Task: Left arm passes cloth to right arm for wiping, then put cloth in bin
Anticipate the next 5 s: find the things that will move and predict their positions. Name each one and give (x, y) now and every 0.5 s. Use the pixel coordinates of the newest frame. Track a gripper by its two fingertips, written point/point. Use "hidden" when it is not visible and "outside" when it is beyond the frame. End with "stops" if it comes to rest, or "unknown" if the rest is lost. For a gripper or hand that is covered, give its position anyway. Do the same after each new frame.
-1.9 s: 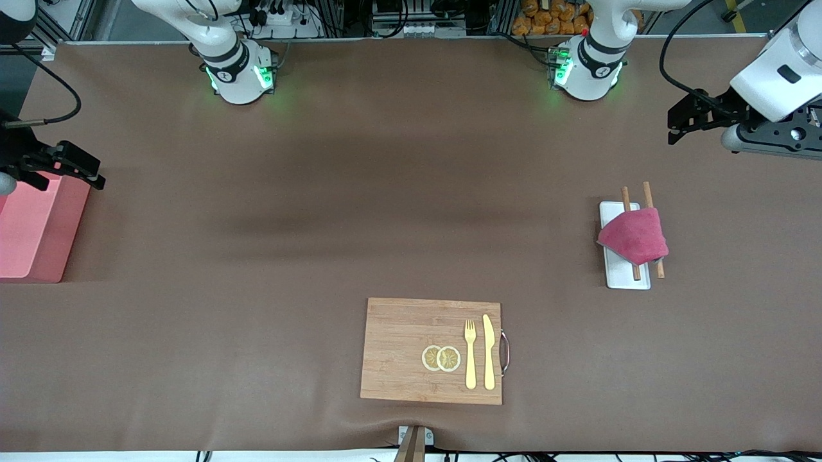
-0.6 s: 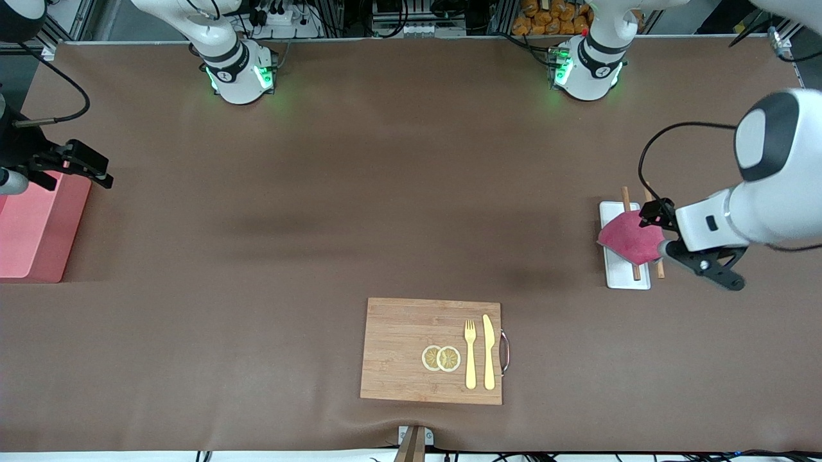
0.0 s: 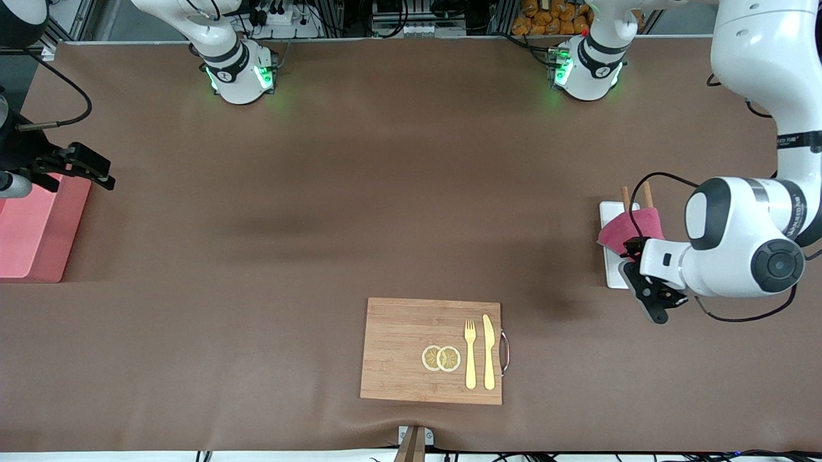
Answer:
pink and grey cloth: (635, 235) (635, 235) (635, 235) (634, 235) (632, 235) (631, 237) (633, 253) (593, 255) (513, 232) (421, 207) (350, 189)
robot's left gripper: (624, 256)/(645, 291) (623, 253)/(642, 286) (624, 237)/(646, 266) (621, 237)/(643, 265) (626, 243)/(638, 258) (636, 252)/(637, 253) (649, 258)/(650, 260) (622, 251)/(623, 252) (532, 223)/(533, 223) (416, 192)/(417, 193) (319, 160)/(320, 160)
robot's right gripper: (59, 187)/(111, 185) (64, 190)/(114, 189) (66, 191)/(116, 190) (66, 191)/(117, 190) (67, 191)/(117, 191) (68, 191)/(118, 191) (70, 190)/(120, 189) (113, 165)/(153, 176) (195, 145)/(228, 170) (257, 143)/(278, 181) (282, 153)/(297, 194)

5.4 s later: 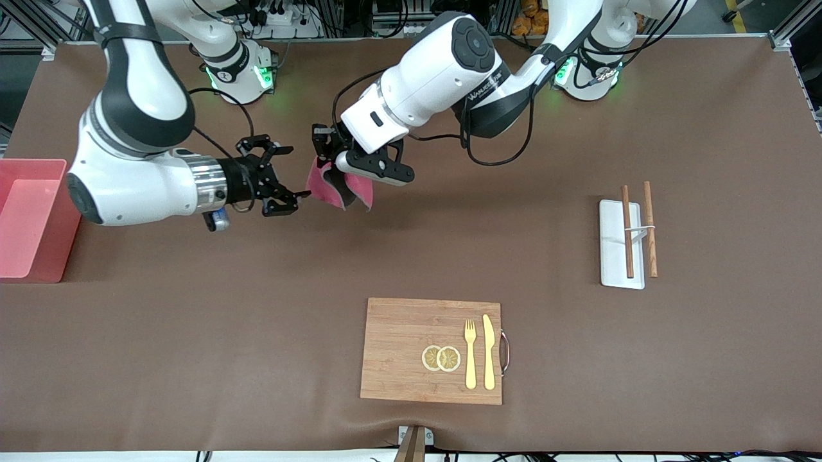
pink and grey cloth: (342, 185) (342, 184) (342, 184) (342, 184) (338, 209) (330, 234) (280, 250) (189, 256) (114, 254) (138, 261) (213, 260)
robot's left gripper: (318, 163)/(320, 163) (317, 164)/(319, 164) (317, 164)/(319, 164) (316, 170)/(328, 172) (366, 225)/(407, 226) (455, 257)/(497, 250) (580, 247)/(623, 239) (620, 207)/(666, 201) (668, 194)/(717, 194) (683, 180)/(735, 187) (699, 151)/(754, 156)
robot's right gripper: (293, 150)/(310, 191) (323, 147)/(337, 182) (339, 161)/(340, 164) (336, 164)/(337, 165) (312, 190)/(313, 190) (336, 224)/(337, 225) (267, 239)/(268, 240) (171, 243)/(172, 244) (97, 240)/(98, 240) (126, 245)/(127, 245) (210, 249)/(211, 249)

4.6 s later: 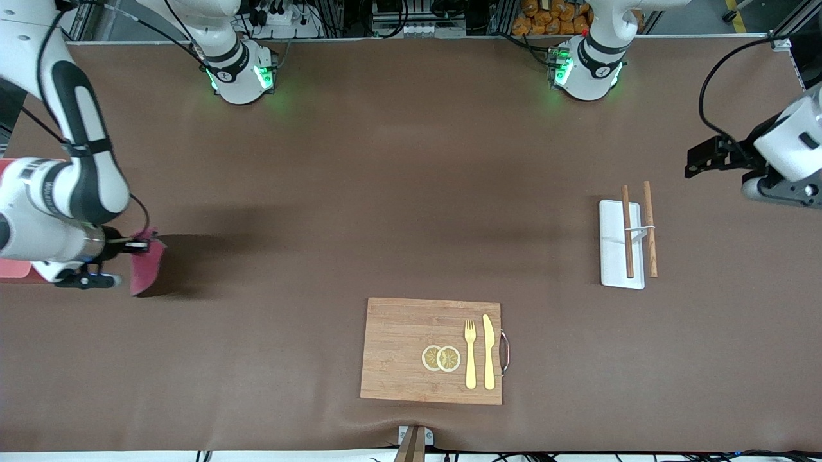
pink and grey cloth: (146, 263) (228, 258) (291, 248) (313, 244) (249, 245) (132, 232) (25, 231) (2, 254) (10, 252) (18, 241) (18, 241)
robot's left gripper: (688, 174)/(740, 182) (694, 150)/(750, 154) stops
robot's right gripper: (142, 247)/(143, 247) (232, 246)/(232, 246) (320, 235)/(321, 236) (324, 235)/(325, 236) (237, 237)/(238, 237) (123, 219)/(124, 219) outside outside outside outside outside/(23, 242)

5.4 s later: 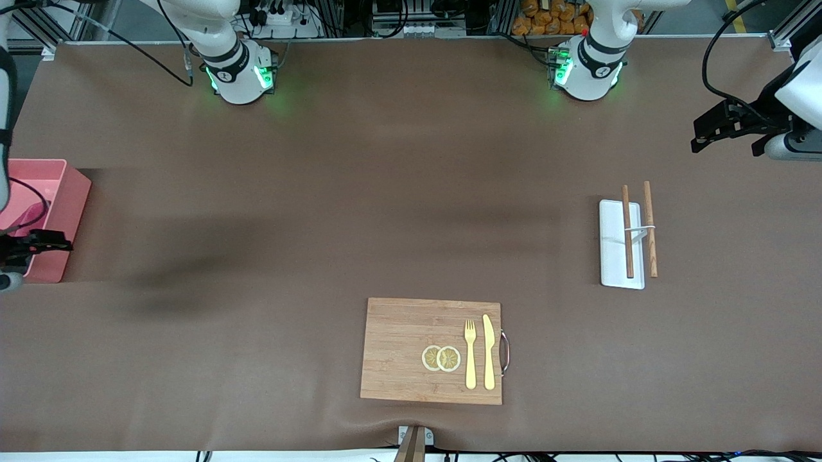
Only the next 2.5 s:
robot's right gripper: (24, 260)/(68, 246) (84, 245)/(130, 239) (73, 206)/(120, 204) (36, 163)/(87, 163) (39, 154)/(91, 153) (38, 164)/(92, 162)

